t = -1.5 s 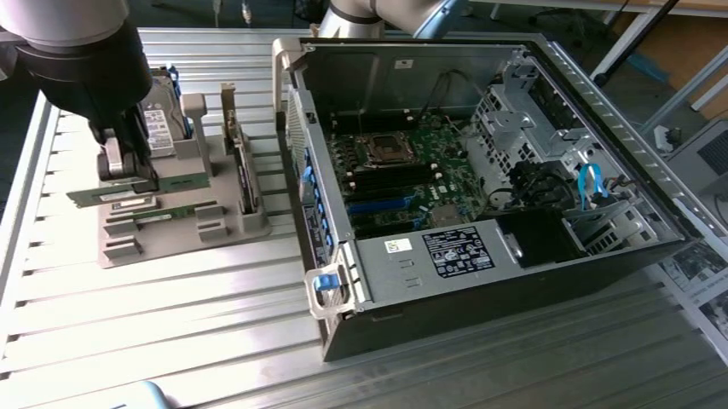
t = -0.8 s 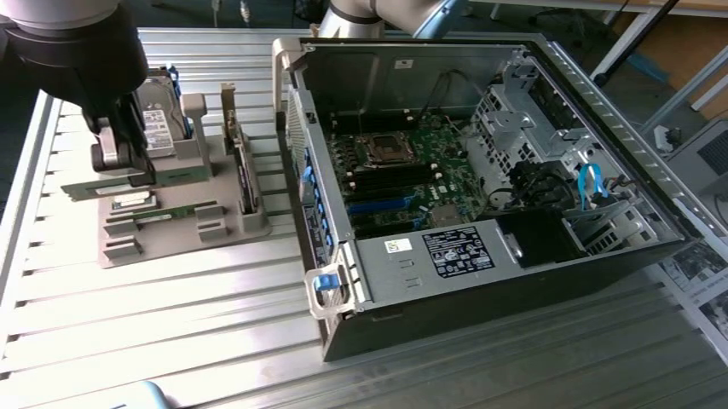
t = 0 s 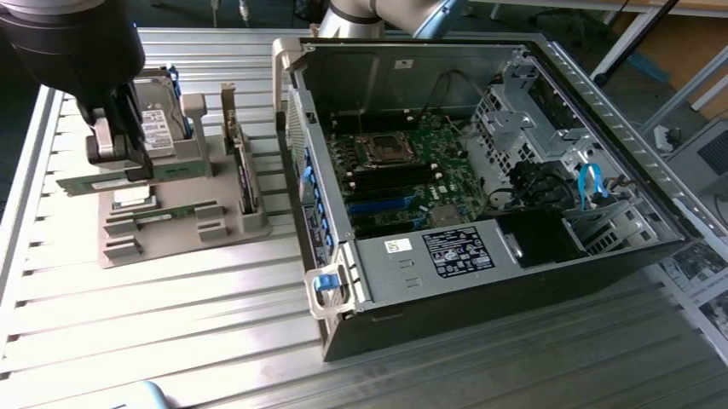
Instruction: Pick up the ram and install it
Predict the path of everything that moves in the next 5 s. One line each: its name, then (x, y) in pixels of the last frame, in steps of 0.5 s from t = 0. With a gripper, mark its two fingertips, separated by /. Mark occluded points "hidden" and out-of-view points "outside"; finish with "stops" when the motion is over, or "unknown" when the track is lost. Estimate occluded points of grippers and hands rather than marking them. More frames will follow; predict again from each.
green RAM stick: (133, 178) (131, 175) (128, 172) (127, 168) (125, 165) (122, 160) (119, 155) (117, 151) (114, 146) (111, 141) (109, 136)
gripper: (143, 172)/(143, 174) (141, 168)/(141, 170) (140, 165)/(140, 167) (138, 161)/(138, 163) (136, 157)/(136, 159) (134, 153)/(134, 155) (132, 148)/(132, 150) (130, 143)/(130, 145) (128, 138)/(128, 140) (125, 131)/(125, 134) (123, 126)/(123, 129)

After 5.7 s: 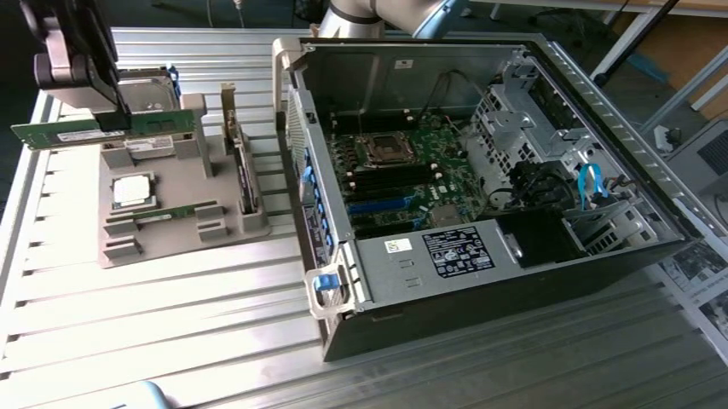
green RAM stick: (105, 130) (101, 123) (97, 117) (93, 110) (90, 105) (86, 98) (83, 91) (79, 84) (76, 78) (73, 71) (69, 62)
gripper: (120, 120)/(120, 122) (118, 115)/(118, 117) (114, 107)/(114, 110) (112, 101)/(112, 103) (109, 94)/(109, 97) (106, 88)/(106, 90) (103, 81)/(103, 84) (100, 74)/(100, 76) (97, 67)/(97, 70) (93, 59)/(93, 61) (89, 50)/(89, 52)

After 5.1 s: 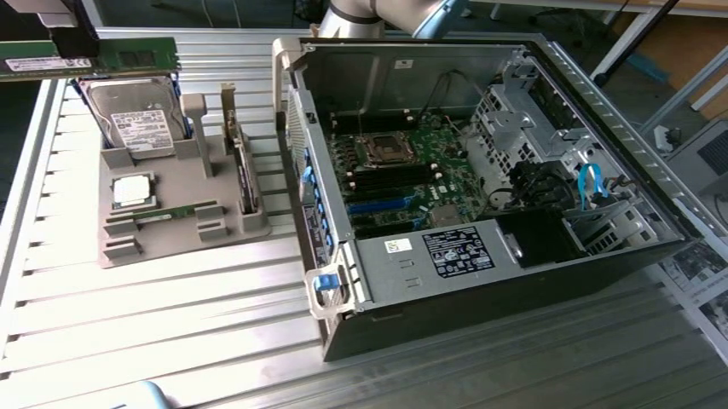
green RAM stick: (68, 60) (65, 51) (60, 41) (56, 32) (53, 24) (51, 17) (48, 11) (45, 5) (43, 0) hidden hidden
gripper: (89, 48)/(88, 51) (85, 39)/(85, 42) (81, 30)/(80, 33) (76, 20)/(76, 22) (73, 12)/(72, 14) (70, 5)/(69, 7) outside outside outside outside outside

